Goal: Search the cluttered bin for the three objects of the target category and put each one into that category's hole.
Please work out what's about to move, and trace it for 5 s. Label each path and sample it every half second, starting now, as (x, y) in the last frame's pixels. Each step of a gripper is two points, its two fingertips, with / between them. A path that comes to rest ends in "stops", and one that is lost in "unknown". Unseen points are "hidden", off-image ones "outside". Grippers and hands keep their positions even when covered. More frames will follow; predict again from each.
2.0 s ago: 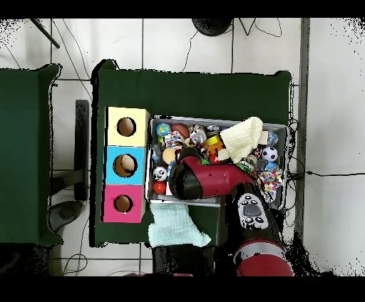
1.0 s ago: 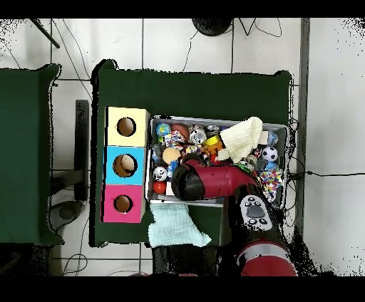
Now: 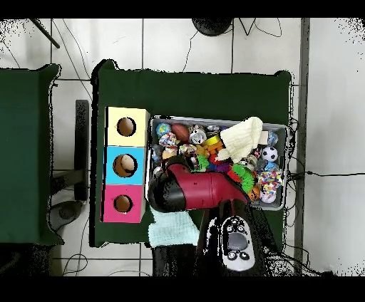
crumpled multicolored paper ball: (188, 151) (188, 153) (188, 155) (187, 158) (184, 159) (185, 160) (186, 160) (186, 160) (184, 161) (184, 161) (185, 164)
gripper: (184, 152)/(184, 152) (186, 155)/(186, 155) (186, 157)/(186, 157) (181, 160)/(181, 160) (181, 161)/(181, 161) (183, 161)/(183, 161) (184, 161)/(184, 161) (183, 162)/(183, 162) (181, 162)/(181, 162) (182, 163)/(182, 163) (183, 164)/(183, 164)

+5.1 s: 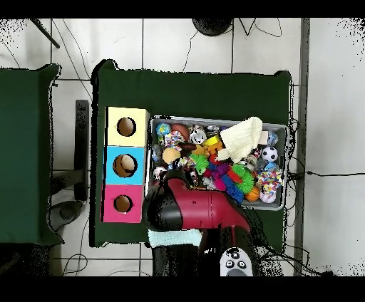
crumpled multicolored paper ball: (185, 164) (184, 168) (184, 169) (184, 169) (181, 169) (178, 168) (166, 167) (156, 166) (156, 166) (157, 166) (163, 164)
gripper: (183, 165)/(183, 165) (182, 170)/(182, 170) (182, 170)/(182, 170) (182, 170)/(182, 170) (180, 171)/(180, 171) (173, 171)/(173, 171) (160, 168)/(160, 168) (150, 169)/(150, 169) (151, 169)/(151, 169) (153, 168)/(153, 168) (161, 166)/(161, 166)

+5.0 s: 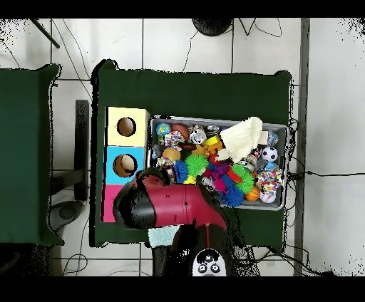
crumpled multicolored paper ball: (164, 164) (165, 160) (172, 154) (173, 154) (172, 152) (169, 150) (167, 149) (164, 147) (155, 145) (139, 143) (137, 143)
gripper: (161, 166)/(161, 166) (163, 161)/(163, 161) (175, 158)/(175, 158) (177, 158)/(177, 158) (177, 152)/(177, 152) (171, 150)/(171, 150) (164, 149)/(164, 149) (160, 148)/(160, 148) (152, 146)/(152, 146) (132, 146)/(132, 146) (132, 145)/(132, 145)

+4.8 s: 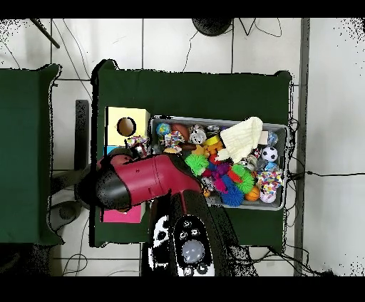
crumpled multicolored paper ball: (136, 143) (139, 142) (154, 138) (181, 135) (190, 148) stops
gripper: (131, 145)/(131, 145) (133, 145)/(133, 145) (148, 140)/(148, 140) (185, 135)/(185, 135) (191, 148)/(191, 148) (176, 162)/(187, 158) (172, 165)/(183, 161) (168, 165)/(179, 161) stops

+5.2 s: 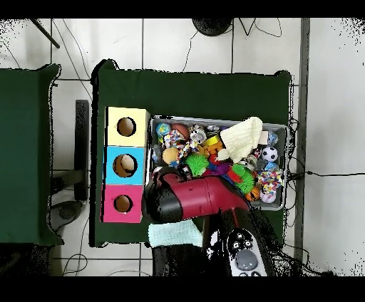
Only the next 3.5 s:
gripper: (170, 168)/(181, 164) (177, 181)/(189, 178) (178, 196)/(190, 193) (171, 211)/(182, 208) (169, 223)/(179, 220) (167, 237)/(177, 235) (157, 233)/(168, 231) (156, 226)/(167, 224)

